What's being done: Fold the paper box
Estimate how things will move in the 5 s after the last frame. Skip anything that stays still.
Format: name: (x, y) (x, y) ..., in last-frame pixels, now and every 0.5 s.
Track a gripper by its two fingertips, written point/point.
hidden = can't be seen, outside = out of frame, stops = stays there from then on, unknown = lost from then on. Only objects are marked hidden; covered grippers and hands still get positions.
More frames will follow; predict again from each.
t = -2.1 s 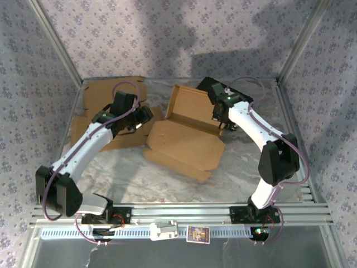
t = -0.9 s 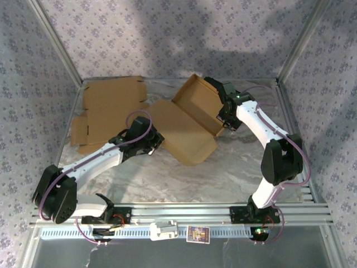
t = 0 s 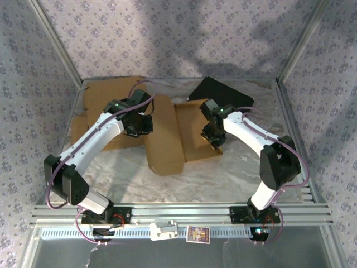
brown cardboard box with lid: (178, 133) (172, 136) (172, 128) (170, 118) (172, 125) (173, 126) (174, 128) (175, 129) (178, 131) (181, 133) (180, 135)
robot's left gripper: (145, 132)/(146, 132) (141, 124)/(141, 124) (150, 110)/(150, 110) (157, 100)/(157, 100) (159, 104)/(159, 104) (160, 105)/(160, 105) (162, 106)/(162, 106) (164, 107)/(164, 107) (164, 101)/(167, 110) (123, 98)/(142, 106) (116, 124)/(129, 125)
robot's right gripper: (207, 140)/(213, 146) (200, 118)/(208, 123) (205, 98)/(213, 99) (201, 103)/(209, 96) (199, 110)/(207, 100) (198, 109)/(204, 99) (204, 107)/(211, 96) (198, 109)/(202, 102) (201, 108)/(202, 108) (208, 113)/(208, 112) (209, 116)/(209, 116)

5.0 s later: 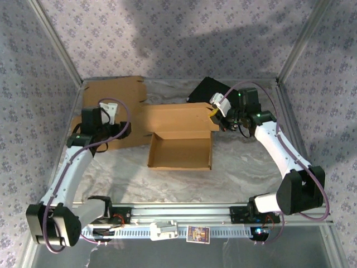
brown cardboard box with lid: (180, 135) (180, 136) (180, 137) (181, 138) (182, 134) (180, 132) (176, 130) (172, 130) (171, 130) (170, 132) (171, 139)
robot's left gripper: (116, 124)/(129, 125) (125, 120)/(136, 121) (132, 121)/(141, 124) (141, 117)/(146, 120) (147, 120)/(147, 120) (145, 116)/(145, 116) (142, 116)/(143, 116) (138, 116)/(138, 116) (138, 118)/(138, 118) (138, 121)/(138, 121) (138, 131)/(138, 131)
robot's right gripper: (209, 116)/(209, 116) (211, 120)/(211, 120) (213, 120)/(213, 120) (212, 120)/(212, 120) (213, 118)/(213, 118) (211, 113)/(211, 113) (206, 113)/(206, 113) (201, 111)/(201, 111) (198, 110)/(199, 110) (197, 112)/(197, 112) (198, 118)/(198, 118)

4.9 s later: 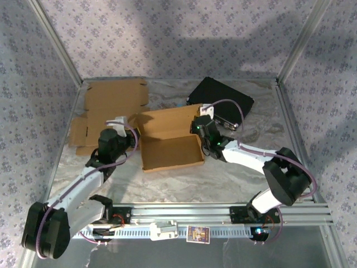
brown cardboard box with lid: (170, 138) (172, 142) (175, 144) (176, 147) (176, 146) (177, 145) (178, 147) (178, 149) (178, 159) (177, 164) (177, 164)
robot's left gripper: (138, 129)/(138, 129) (139, 136)/(139, 136) (142, 137)/(142, 137) (142, 137)/(142, 137) (142, 136)/(142, 136) (144, 134)/(144, 134) (145, 134)/(145, 134) (146, 137)/(146, 137) (141, 149)/(149, 149) (138, 156)/(148, 155) (127, 133)/(135, 128)
robot's right gripper: (197, 117)/(198, 117) (196, 124)/(200, 124) (197, 128)/(208, 129) (203, 131)/(218, 133) (226, 94)/(236, 105) (201, 118)/(210, 126) (201, 125)/(208, 131) (202, 128)/(208, 133) (203, 135)/(209, 140) (203, 137)/(209, 141) (205, 136)/(212, 140)

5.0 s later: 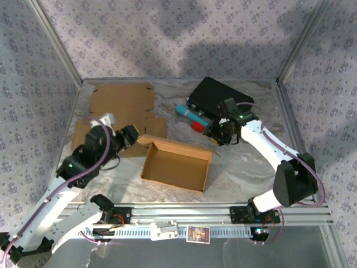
brown cardboard box with lid: (177, 164) (177, 164) (177, 164) (177, 162) (177, 161) (178, 160) (178, 156) (178, 153) (178, 156) (178, 158) (178, 159)
robot's left gripper: (128, 134)/(136, 129) (131, 123)/(139, 116) (139, 132)/(148, 125) (142, 136)/(151, 129) (147, 142)/(155, 135) (149, 138)/(155, 134) (150, 137)/(155, 132) (150, 134)/(155, 129) (150, 140)/(156, 136) (148, 149)/(156, 144) (146, 154)/(154, 150)
robot's right gripper: (205, 135)/(212, 140) (206, 137)/(215, 144) (205, 141)/(214, 149) (203, 144)/(213, 153) (202, 144)/(209, 152) (203, 143)/(210, 149) (203, 140)/(211, 146) (202, 132)/(210, 139) (201, 137)/(209, 143) (202, 143)/(210, 147) (203, 147)/(211, 150)

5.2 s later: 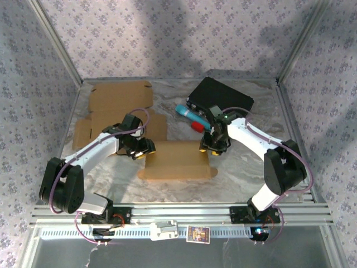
brown cardboard box with lid: (177, 160) (177, 163) (177, 163) (177, 163) (178, 163) (177, 160) (176, 156) (173, 150) (181, 145) (190, 151) (192, 152)
robot's left gripper: (144, 155)/(153, 151) (144, 158)/(152, 155) (142, 158)/(149, 155) (143, 161)/(148, 158) (146, 159)/(149, 158) (144, 158)/(145, 158) (145, 156)/(145, 156) (138, 154)/(141, 150) (135, 135)/(143, 134) (157, 145)/(161, 167) (164, 143)/(166, 163)
robot's right gripper: (203, 150)/(211, 153) (203, 155)/(213, 158) (203, 152)/(213, 156) (203, 153)/(213, 159) (201, 155)/(210, 163) (199, 152)/(208, 160) (194, 149)/(201, 157) (192, 143)/(196, 150) (204, 138)/(207, 148) (213, 146)/(215, 157) (213, 149)/(215, 160)

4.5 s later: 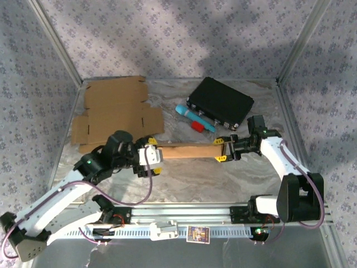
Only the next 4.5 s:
brown cardboard box with lid: (190, 151) (192, 152) (193, 152) (195, 152) (195, 152) (195, 152) (193, 151) (185, 152) (182, 152) (181, 152)
robot's left gripper: (157, 145)/(161, 167) (164, 143)/(166, 163) (169, 146)/(170, 158) (171, 145)/(173, 156) (169, 147)/(171, 158) (168, 147)/(171, 159) (168, 147)/(170, 158) (158, 150)/(160, 161) (153, 151)/(155, 162) (152, 151)/(155, 161)
robot's right gripper: (213, 146)/(215, 157) (213, 149)/(215, 160) (214, 149)/(217, 162) (232, 134)/(236, 150) (233, 137)/(241, 150) (222, 145)/(230, 155) (224, 134)/(232, 143) (226, 126)/(235, 124) (211, 138)/(218, 131) (212, 136)/(215, 132)

